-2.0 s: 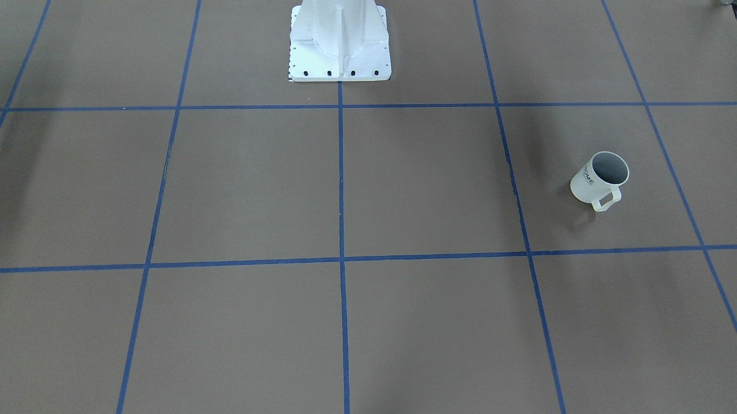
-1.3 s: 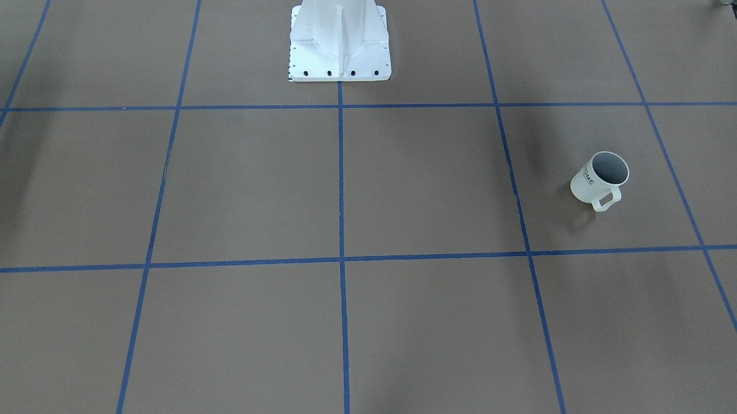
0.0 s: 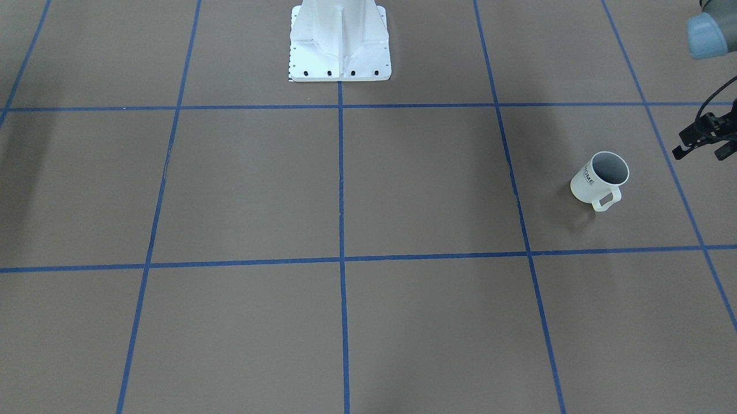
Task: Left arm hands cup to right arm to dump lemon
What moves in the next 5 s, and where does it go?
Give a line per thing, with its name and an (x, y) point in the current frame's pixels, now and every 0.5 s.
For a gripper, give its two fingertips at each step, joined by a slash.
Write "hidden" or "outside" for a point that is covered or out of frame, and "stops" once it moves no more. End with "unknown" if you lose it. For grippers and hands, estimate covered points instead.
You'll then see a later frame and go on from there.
white mug: (600, 181) (600, 181) (600, 181) (600, 181) (600, 184) (592, 191) (575, 200) (543, 211) (493, 216) (434, 207) (375, 199)
robot's left gripper: (716, 157)/(677, 156) (668, 161)/(630, 162) (645, 163)/(608, 163) (637, 170)/(610, 171) (629, 175)/(614, 175) (612, 177)/(610, 177) (602, 189)/(600, 189) (574, 194)/(572, 195) (507, 205)/(505, 206) (436, 205)/(434, 207) (380, 184)/(379, 185)
robot's right gripper: outside outside outside outside outside outside outside (75, 210)/(22, 230) (236, 206)/(189, 235) (329, 165)/(282, 194) (344, 156)/(298, 181)

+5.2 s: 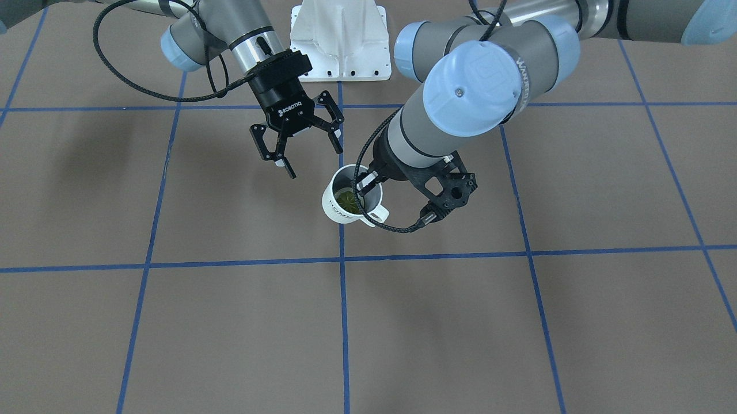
white mug: (352, 195) (338, 184) (332, 177) (326, 170) (321, 163) (320, 159) (316, 158) (290, 169) (263, 180) (216, 185) (119, 172)
yellow-green lemon: (348, 201) (333, 189) (327, 181) (323, 174) (318, 167) (316, 164) (313, 163) (288, 177) (263, 190) (245, 199) hidden
robot's left gripper: (367, 178)/(366, 179) (356, 168)/(355, 170) (348, 160)/(347, 161) (343, 154)/(342, 155) (340, 149)/(339, 150) (336, 143)/(335, 144) (336, 143)/(335, 144) (354, 134)/(317, 151) (377, 149)/(333, 170) (411, 185)/(368, 209) (421, 188)/(378, 209)
robot's right gripper: (345, 155)/(299, 179) (346, 154)/(300, 179) (346, 155)/(300, 179) (346, 155)/(300, 180) (346, 155)/(300, 180) (346, 155)/(300, 179) (347, 154)/(304, 178) (348, 153)/(307, 176) (332, 164)/(287, 185) (230, 197)/(177, 213) (83, 170)/(37, 183)

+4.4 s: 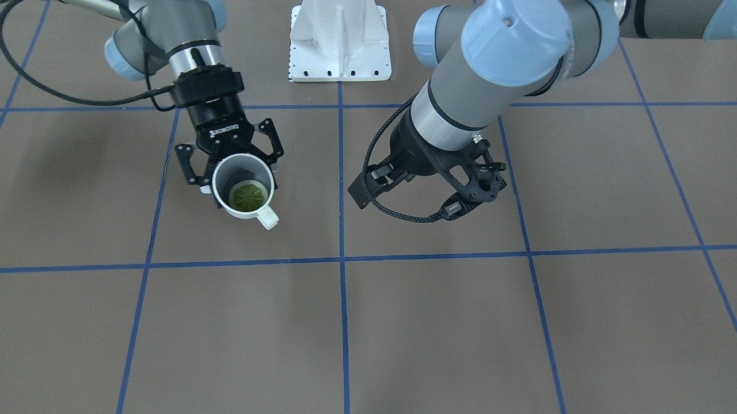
white mug: (244, 189) (148, 176) (51, 163) (0, 156) hidden hidden hidden hidden hidden hidden hidden
robot's left gripper: (401, 176)/(358, 199) (420, 189)/(377, 211) (426, 183)/(384, 203) (423, 177)/(380, 197) (420, 174)/(376, 192) (417, 173)/(373, 190) (414, 172)/(369, 189) (409, 172)/(363, 188) (402, 168)/(354, 183) (399, 167)/(349, 182) (397, 169)/(346, 183)
robot's right gripper: (270, 194)/(218, 212) (122, 178)/(73, 191) (21, 165)/outside outside outside outside outside outside outside outside outside

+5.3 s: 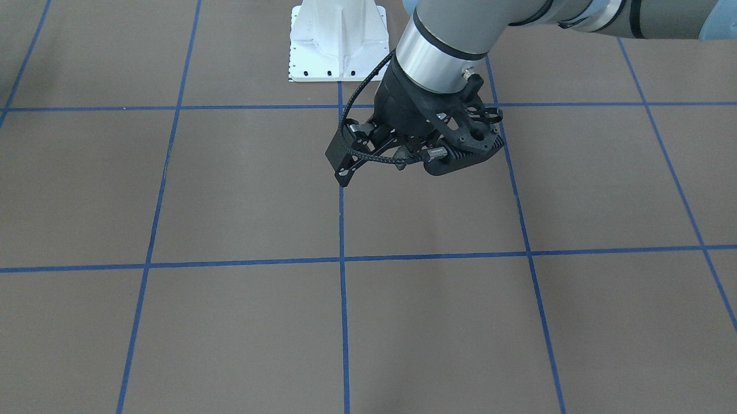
robot's left gripper: (395, 166)/(343, 180) (391, 165)/(338, 179) (391, 165)/(338, 180) (391, 165)/(337, 179) (390, 164)/(336, 178) (389, 162)/(336, 176) (387, 160)/(334, 174) (385, 160)/(333, 174) (379, 159)/(327, 172) stops

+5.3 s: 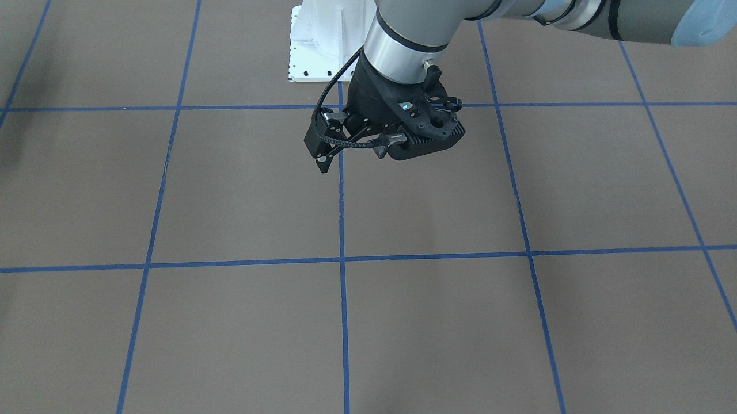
white mug: hidden hidden hidden hidden (184, 212) (205, 200) (231, 186) (251, 175) stops
robot's left gripper: (375, 155)/(323, 167) (376, 153)/(324, 165) (376, 153)/(324, 165) (379, 156)/(327, 167) (380, 157)/(328, 168) (374, 155)/(321, 163) (357, 145)/(303, 146) (349, 157)/(296, 156) (338, 162)/(285, 160) (316, 160)/(265, 158) (296, 169)/(257, 168)
robot's right gripper: outside outside outside (52, 268)/outside (183, 235)/(119, 240) (249, 203)/(192, 206) (269, 190)/(214, 193) (273, 187)/(219, 189) stops

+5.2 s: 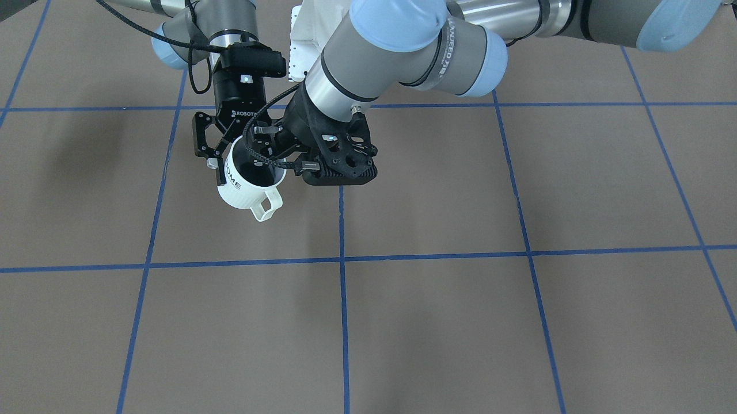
white mug: (251, 175) (251, 175) (251, 176) (251, 177) (253, 181) (255, 186) (306, 221) (383, 272) (464, 296) (554, 281) (629, 268)
robot's left gripper: (293, 170)/(259, 170) (289, 171)/(262, 170) (287, 171)/(266, 171) (284, 171)/(269, 171) (279, 171)/(276, 171) (284, 177)/(282, 177) (316, 196)/(313, 197) (379, 242)/(377, 243) (515, 311)/(513, 312) (603, 310)/(600, 310) (659, 256)/(656, 256)
robot's right gripper: (274, 187)/(219, 190) (274, 188)/(219, 190) (273, 188)/(219, 190) (273, 188)/(218, 190) (276, 185)/(214, 187) (276, 185)/(215, 188) (276, 185)/(214, 188) (273, 188)/(210, 195) (215, 227)/(146, 249) (145, 218)/(83, 242) (70, 196)/(13, 213)

